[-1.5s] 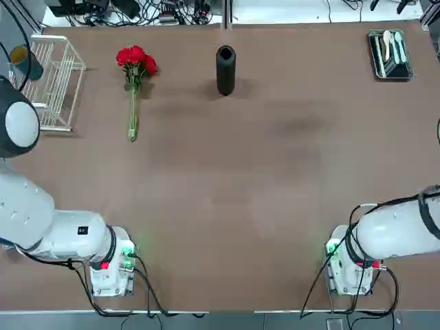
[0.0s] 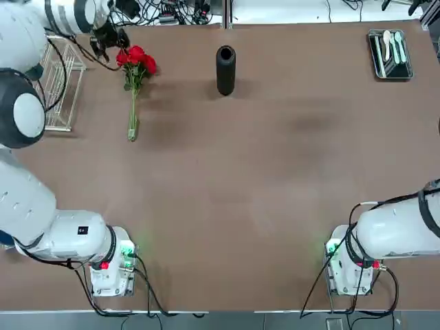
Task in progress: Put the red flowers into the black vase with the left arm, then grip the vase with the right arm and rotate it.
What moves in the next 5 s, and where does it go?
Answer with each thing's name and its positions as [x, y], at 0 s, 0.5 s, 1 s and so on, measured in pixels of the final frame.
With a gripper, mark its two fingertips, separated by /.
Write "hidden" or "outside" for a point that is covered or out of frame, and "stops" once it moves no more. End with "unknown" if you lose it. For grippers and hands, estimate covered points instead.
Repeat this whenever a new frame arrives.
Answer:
red flower bouquet: [135, 85] [135, 85] [135, 85] [135, 85] [132, 82] [127, 66] [119, 29] [127, 11] [155, 12] [184, 10] hidden
left gripper: [107, 62]/[127, 54] [115, 80]/[133, 72] [123, 98]/[140, 90] [130, 102]/[139, 99] [131, 97]/[135, 96] [127, 82]/[132, 81] [119, 45]/[123, 43] [122, 20]/[126, 19] outside outside outside
right gripper: [383, 10]/[410, 14] [378, 12]/[405, 16] [374, 13]/[400, 17] [373, 14]/[399, 17] [371, 15]/[397, 17] [368, 14]/[394, 17] [367, 16]/[393, 19] [367, 19]/[392, 22] [369, 23]/[394, 25] stops

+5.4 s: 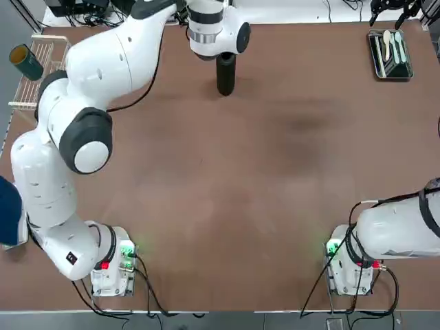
red flower bouquet: hidden hidden hidden [217, 6] [217, 9] [217, 16] [216, 23] [215, 29] [216, 34] [215, 37] [216, 38]
left gripper: outside [208, 0]/[212, 0] [213, 3]/[217, 3] [216, 10]/[220, 9] [218, 17]/[222, 16] [219, 25]/[223, 24] [219, 33]/[223, 32] [219, 38]/[224, 38] [220, 43]/[224, 42] [220, 47]/[224, 46] [220, 49]/[225, 48]

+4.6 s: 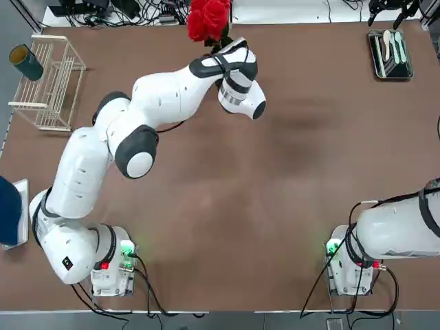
red flower bouquet: [214, 37] [217, 38] [219, 39] [221, 41] [229, 39] [230, 40] [232, 41] stops
left gripper: [219, 48]/[224, 47] [220, 49]/[225, 48] [220, 51]/[225, 49] [220, 53]/[228, 50] [215, 53]/[236, 47] [215, 54]/[237, 47] [218, 58]/[240, 49] [221, 63]/[242, 52] [225, 71]/[244, 57] [227, 61]/[246, 47] [221, 31]/[242, 17]
right gripper: [369, 25]/[395, 28] [369, 25]/[395, 28] [369, 25]/[395, 28] [368, 27]/[393, 30] [367, 27]/[393, 30] [367, 27]/[393, 30] [367, 27]/[393, 30] [367, 27]/[392, 30] [367, 27]/[392, 30] [364, 28]/[389, 31] [347, 33]/[370, 38]

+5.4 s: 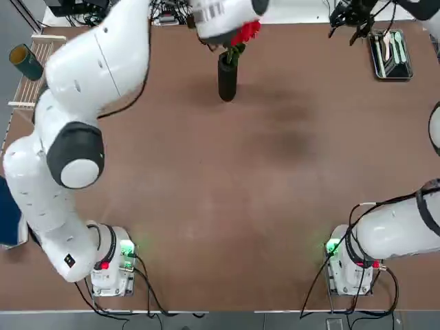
right gripper: [329, 37]/[351, 45] [290, 45]/[311, 55] [261, 57]/[279, 69] [247, 61]/[264, 78] [239, 62]/[252, 79] [234, 60]/[245, 77] [231, 58]/[242, 77] [229, 58]/[240, 78] [228, 57]/[239, 78] stops

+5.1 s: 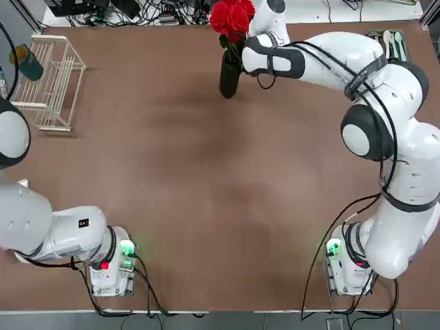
red flower bouquet: [232, 39] [230, 41] [226, 47] [230, 60] [236, 67] [241, 71] [241, 71] [244, 66] [242, 65] stops
black vase: [231, 74] [233, 74] [232, 80] [239, 89] [245, 86] [249, 85] stops
right gripper: [228, 58]/[236, 75] [230, 58]/[237, 72] [228, 63]/[240, 73] [230, 71]/[247, 78] [237, 69]/[254, 74] [241, 70]/[258, 72] [240, 69]/[257, 71] [240, 65]/[261, 70] [239, 62]/[262, 67] [240, 57]/[261, 63] [241, 48]/[261, 58]

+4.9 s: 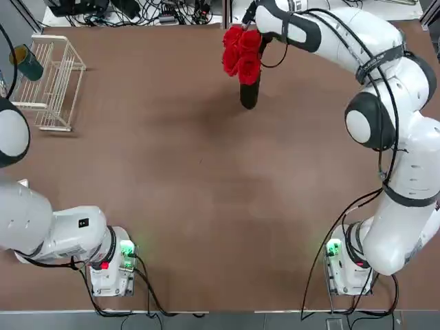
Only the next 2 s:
red flower bouquet: [243, 63] [245, 60] [246, 58] stops
right gripper: [241, 50]/[261, 58] [243, 42]/[262, 56] [252, 34]/[269, 55] [261, 27]/[278, 54] [267, 23]/[283, 54]

